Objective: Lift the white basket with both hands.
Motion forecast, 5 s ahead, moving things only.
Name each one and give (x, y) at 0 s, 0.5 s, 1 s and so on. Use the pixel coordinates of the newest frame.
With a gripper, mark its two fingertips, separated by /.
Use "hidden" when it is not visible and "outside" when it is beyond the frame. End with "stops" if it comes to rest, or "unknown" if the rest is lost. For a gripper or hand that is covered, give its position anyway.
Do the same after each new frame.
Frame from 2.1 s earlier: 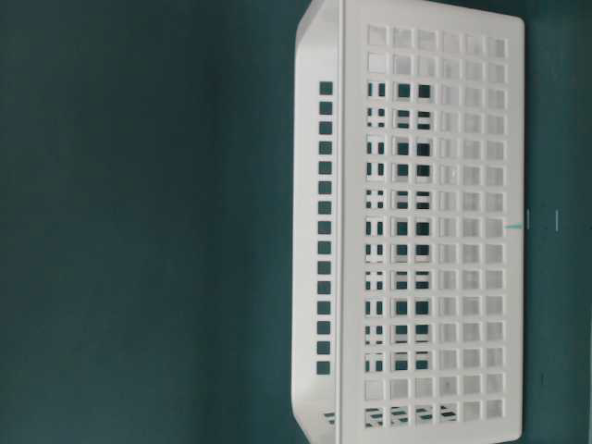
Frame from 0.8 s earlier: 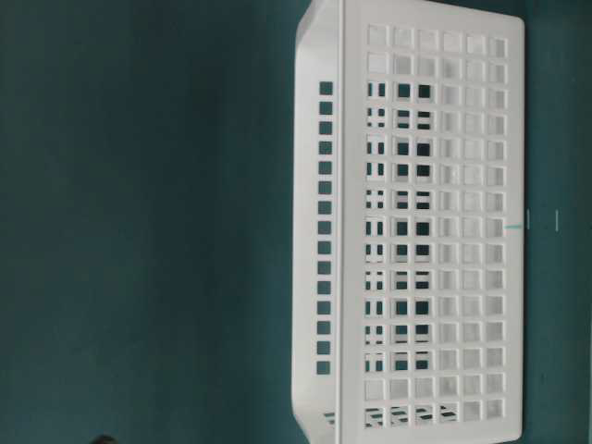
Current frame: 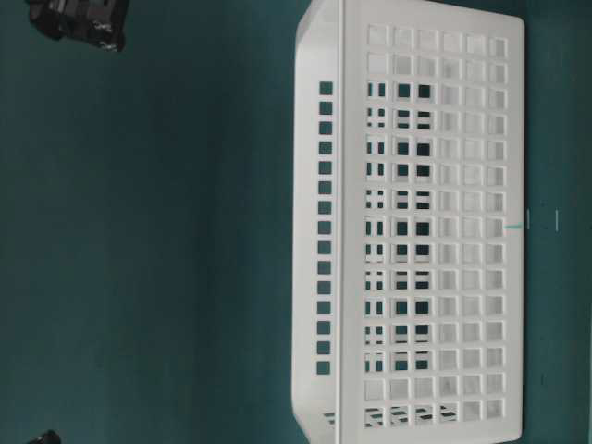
white perforated plastic basket: (407, 225) (407, 225) (407, 225) (407, 225) (407, 225) (407, 223) (406, 220) (397, 218) (392, 219) (405, 222) (427, 226)
left gripper: outside (215, 418)/(216, 424) (298, 399)/(299, 403) (364, 383)/(364, 386) (386, 379)/(386, 383) (396, 390)/(390, 405) (405, 403)/(392, 433) (395, 402)/(382, 432) (387, 411)/(373, 439) (398, 428)/(382, 442) (416, 442)/(399, 442)
right gripper: (245, 0)/(245, 0) (256, 21)/(256, 16) (325, 58)/(325, 55) (371, 65)/(371, 62) (393, 70)/(393, 67) (400, 62)/(399, 55) (404, 52)/(403, 41) (395, 48)/(393, 34) (391, 43)/(383, 25) (404, 30)/(393, 14) (424, 12)/(411, 0)

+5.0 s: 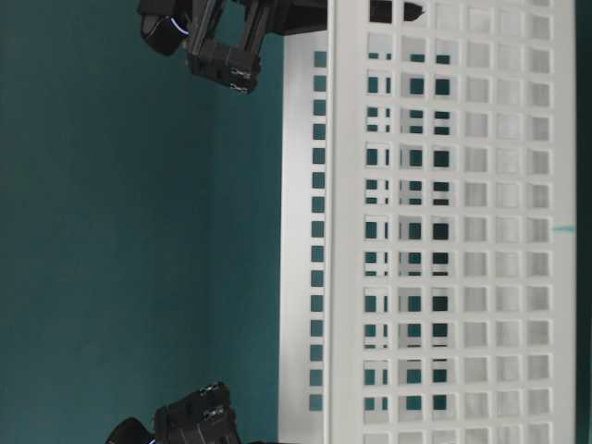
white perforated plastic basket: (427, 226) (443, 228) (458, 229) (474, 231) (475, 229) (470, 229) (476, 230) stops
left gripper: (416, 442)/(400, 442) (443, 442)/(427, 442) (469, 442)/(454, 442) (495, 442)/(481, 442) (495, 442)/(481, 442) (485, 441)/(485, 442) (353, 438)/(353, 442) outside outside outside outside
right gripper: (425, 12)/(412, 0) (448, 8)/(435, 0) (472, 4)/(458, 0) (495, 0)/(481, 0) (495, 0)/(485, 0) (492, 27)/(491, 22) (397, 9)/(397, 4) (222, 12)/(222, 6) outside outside outside

